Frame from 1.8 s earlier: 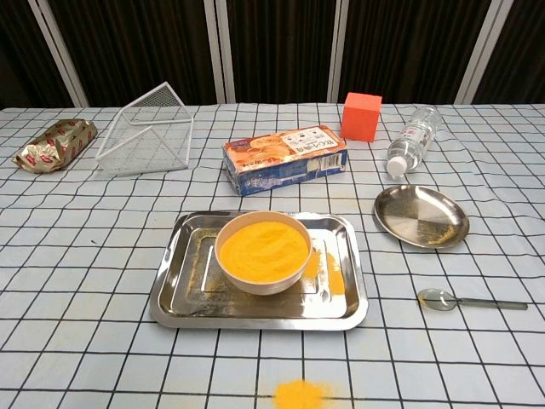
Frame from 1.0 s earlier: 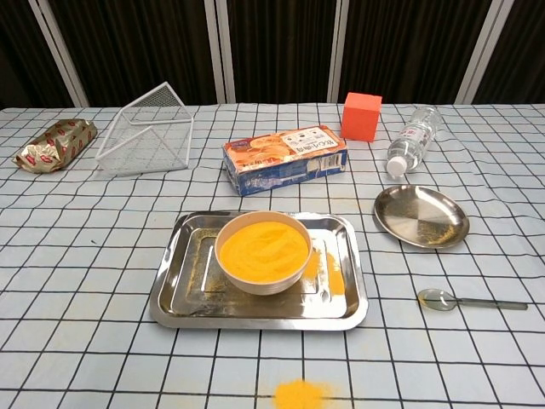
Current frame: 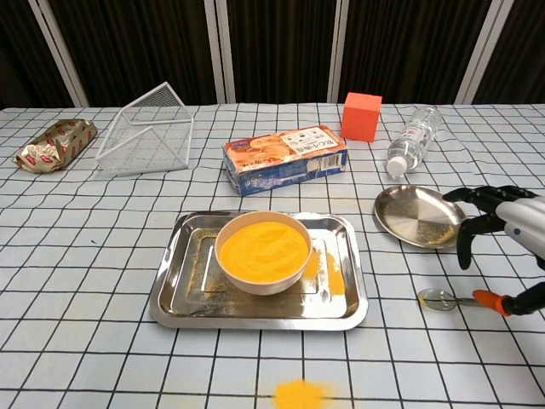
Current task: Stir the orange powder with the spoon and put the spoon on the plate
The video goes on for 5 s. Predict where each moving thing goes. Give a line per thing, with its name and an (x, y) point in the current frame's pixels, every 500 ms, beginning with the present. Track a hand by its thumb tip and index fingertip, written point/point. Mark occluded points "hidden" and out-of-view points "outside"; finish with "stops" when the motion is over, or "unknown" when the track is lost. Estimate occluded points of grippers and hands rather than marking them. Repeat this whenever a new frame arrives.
clear plastic spoon: (468, 302) (468, 302) (468, 302) (468, 302) (469, 301) (469, 300) (469, 300) (469, 301) (468, 276) (460, 242) (404, 215)
right robot hand: (473, 294)/(464, 268) (484, 302)/(473, 274) (491, 304)/(480, 281) (493, 305)/(483, 286) (497, 308)/(488, 290) (501, 310)/(494, 294) (505, 305)/(498, 298) (506, 306)/(500, 300) (506, 282)/(501, 276) (499, 248)/(494, 242) (445, 217)/(440, 210)

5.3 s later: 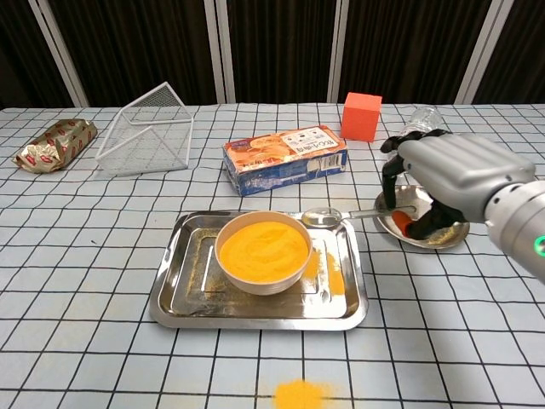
clear plastic spoon: (355, 215) (308, 229) (293, 232) (295, 239) stops
right robot hand: (395, 214)/(391, 208) (349, 226)/(345, 221) (334, 226)/(330, 219) (342, 225)/(334, 213) (361, 227)/(350, 200) (360, 240)/(342, 203) (337, 245)/(324, 216) (330, 245)/(322, 226) (331, 241)/(326, 230) (331, 240)/(327, 233) (328, 242)/(324, 237)

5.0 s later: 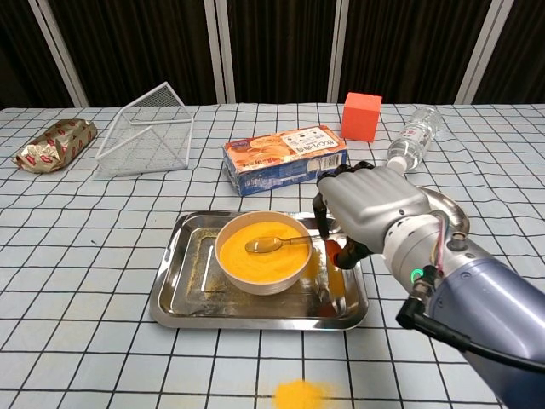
clear plastic spoon: (295, 240) (295, 239) (298, 245) (295, 231) (290, 222) (297, 219) (309, 218) (315, 211) (320, 207) (313, 218) (298, 218)
right robot hand: (328, 242)/(324, 237) (330, 238)/(327, 234) (333, 239)/(330, 236) (330, 224)/(327, 221) (325, 213)/(322, 210) (330, 206)/(327, 202) (337, 201)/(332, 195) (336, 193)/(331, 187) (338, 190)/(333, 184) (332, 201)/(327, 195) (313, 200)/(308, 194)

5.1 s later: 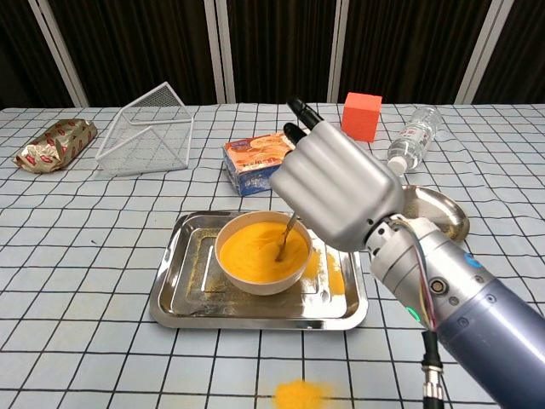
clear plastic spoon: (295, 218) (292, 206) (314, 203) (313, 215) (300, 223) (291, 218) (282, 211) (275, 220) (279, 223) (294, 215) (290, 213)
right robot hand: (309, 199)/(304, 193) (310, 187)/(305, 182) (331, 184)/(327, 179) (332, 198)/(327, 192) (318, 205)/(313, 199) (308, 197)/(303, 192) (301, 193)/(296, 187) (294, 203)/(289, 197) (299, 207)/(294, 202) (315, 198)/(310, 193) (310, 196)/(304, 190)

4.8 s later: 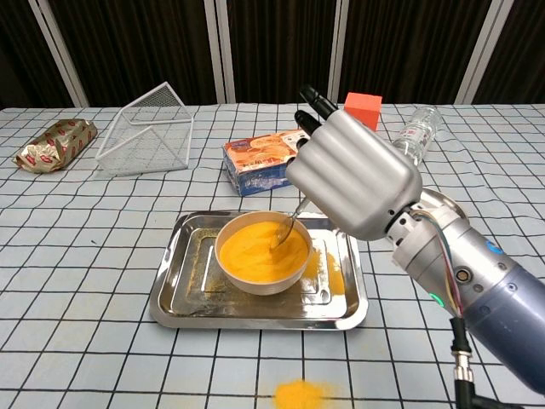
clear plastic spoon: (299, 210) (279, 218) (279, 224) (297, 218) (310, 206) (322, 207) (311, 222) (295, 227) (291, 215) (288, 206) (285, 203)
right robot hand: (319, 193)/(314, 187) (299, 202)/(294, 196) (299, 209)/(293, 203) (318, 202)/(313, 196) (330, 191)/(325, 185) (343, 192)/(338, 186) (332, 208)/(327, 202) (314, 211)/(309, 205) (308, 196)/(303, 190) (304, 186)/(299, 180) (299, 182)/(294, 176)

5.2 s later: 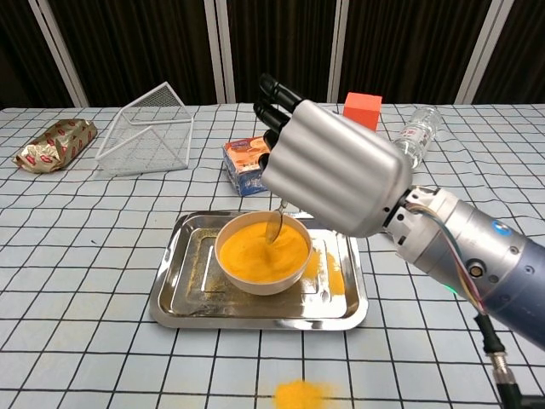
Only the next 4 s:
clear plastic spoon: (284, 203) (295, 198) (341, 138) (440, 144) (452, 187) (461, 192) (461, 203) (457, 209) (454, 213)
right robot hand: (297, 181)/(292, 176) (310, 177)/(305, 171) (365, 116)/(360, 109) (468, 125)/(463, 119) (480, 172)/(475, 166) (489, 180)/(484, 173) (495, 192)/(465, 149) outside outside

